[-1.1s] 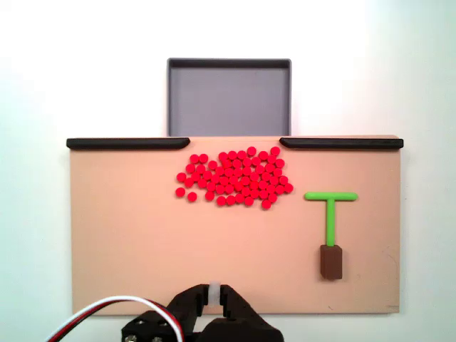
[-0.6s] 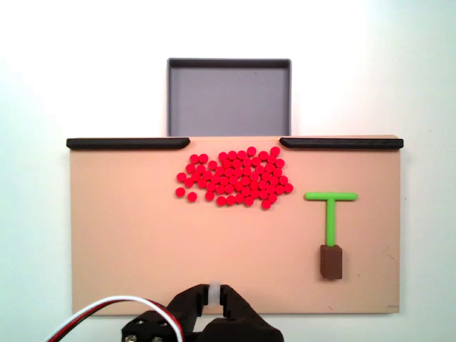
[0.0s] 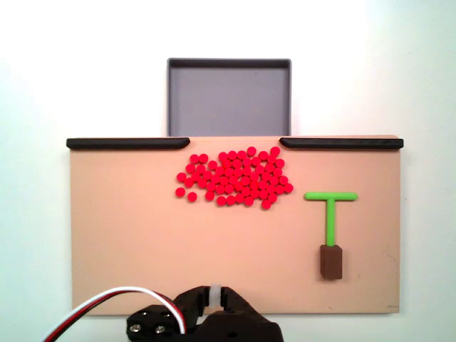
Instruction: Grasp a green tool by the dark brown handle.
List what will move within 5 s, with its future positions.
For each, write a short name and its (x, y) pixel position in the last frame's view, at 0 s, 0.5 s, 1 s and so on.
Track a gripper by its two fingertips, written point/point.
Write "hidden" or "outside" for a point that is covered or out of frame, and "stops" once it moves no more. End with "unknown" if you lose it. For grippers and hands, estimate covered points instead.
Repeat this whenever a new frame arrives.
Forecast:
black robot gripper: (212, 287)/(219, 287) (212, 287)/(219, 287) (212, 287)/(218, 287) (231, 272)/(238, 272) (268, 279)/(275, 279) (307, 285)/(314, 285) (335, 292)/(341, 292) (338, 290)/(347, 290) (319, 285)/(348, 284) (310, 272)/(353, 270) (316, 265)/(355, 263)

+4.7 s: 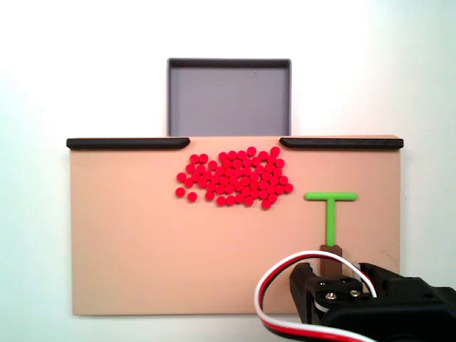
green T-shaped tool with brown handle: (331, 236) (331, 236) (331, 236) (331, 236) (330, 234) (325, 235) (318, 239) (298, 249) (262, 266) (236, 279) (233, 279)
black robot gripper: (313, 266)/(355, 264) (318, 264)/(355, 263) (320, 261)/(348, 259) (322, 258)/(344, 257) (323, 257)/(343, 256) (318, 257)/(338, 256) (310, 261)/(331, 261) (287, 272)/(310, 273) (249, 289)/(273, 291) (224, 303)/(247, 304) (220, 303)/(243, 305)

